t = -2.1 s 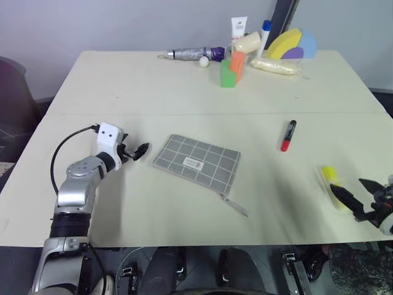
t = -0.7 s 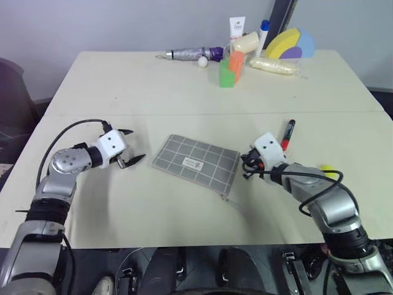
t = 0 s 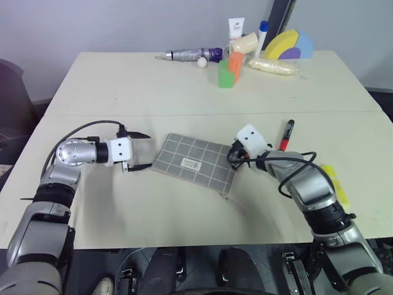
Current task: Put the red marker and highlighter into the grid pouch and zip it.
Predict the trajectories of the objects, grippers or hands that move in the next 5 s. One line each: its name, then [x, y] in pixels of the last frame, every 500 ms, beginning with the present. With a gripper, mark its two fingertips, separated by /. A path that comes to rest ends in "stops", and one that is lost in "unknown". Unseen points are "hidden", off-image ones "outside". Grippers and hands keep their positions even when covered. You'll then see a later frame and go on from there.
gray grid pouch: [195, 162] [196, 162] [193, 162] [192, 163] [194, 164] [189, 166] [182, 164] [195, 142] [202, 126] [205, 127] [210, 129]
left gripper: [153, 164]/[152, 138] [155, 163]/[158, 138] [154, 159]/[156, 133] [155, 166]/[159, 140] [157, 175]/[162, 146] [159, 176]/[165, 151] [164, 167]/[168, 154] [178, 152]/[176, 148] [187, 137]/[184, 135] [191, 137]/[188, 136] [194, 139]/[191, 137]
right gripper: [231, 163]/[232, 154] [232, 163]/[233, 154] [233, 164]/[234, 154] [238, 158]/[238, 149] [240, 159]/[239, 150] [225, 164]/[225, 155] [222, 159]/[222, 150] [255, 142]/[261, 129] [235, 133]/[254, 122] [226, 127]/[240, 121] [213, 133]/[220, 131]

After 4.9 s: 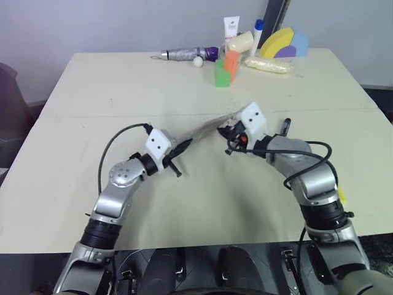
gray grid pouch: [208, 128] [215, 133] [217, 127] [215, 123] [214, 121] [208, 122] [212, 125] [212, 132] [219, 141] [221, 154] [236, 146]
red and black marker: [286, 135] [286, 135] [286, 135] [287, 135] [288, 135] [276, 117] [258, 124] [251, 133] [238, 145] [233, 159] [247, 147]
left gripper: [193, 138]/[190, 136] [199, 144]/[196, 141] [202, 139]/[200, 136] [202, 136]/[200, 133] [201, 134]/[198, 132] [193, 135]/[191, 132] [198, 136]/[195, 134] [198, 144]/[196, 141] [200, 152]/[198, 149] [203, 164]/[202, 160] [215, 155]/[213, 152]
right gripper: [217, 128]/[224, 126] [198, 153]/[202, 150] [198, 163]/[204, 149] [236, 155]/[247, 141] [286, 143]/[291, 141] [279, 125]/[282, 120] [262, 130]/[265, 124] [258, 138]/[260, 132] [242, 148]/[243, 142] [229, 165]/[232, 147] [279, 168]/[296, 147]

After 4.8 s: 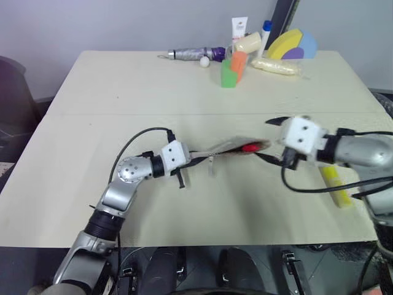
gray grid pouch: [229, 148] [247, 144] [247, 141] [245, 138] [243, 141] [246, 145] [247, 144] [247, 133] [248, 117] [239, 122] [229, 142]
red and black marker: [239, 149] [259, 143] [258, 139] [256, 137] [254, 140] [258, 146] [261, 142] [262, 130] [262, 112] [253, 116] hidden
yellow highlighter: [335, 186] [338, 187] [323, 170] [297, 155] [280, 151] [270, 153] [259, 146] hidden hidden hidden hidden
left gripper: [208, 157]/[206, 153] [226, 153]/[224, 150] [226, 148]/[224, 145] [224, 146]/[223, 143] [223, 149]/[222, 146] [225, 155]/[224, 152] [225, 153]/[224, 150] [226, 144]/[224, 141] [228, 131]/[225, 128] [221, 130]/[218, 128] [208, 152]/[203, 132]
right gripper: [254, 152]/[265, 122] [317, 191]/[343, 184] [314, 176]/[329, 169] [294, 163]/[304, 153] [280, 159]/[287, 147] [268, 158]/[275, 141] [257, 148]/[270, 120] [241, 141]/[256, 118] [222, 137]/[237, 127] [261, 119]/[265, 115] [278, 130]/[295, 118]

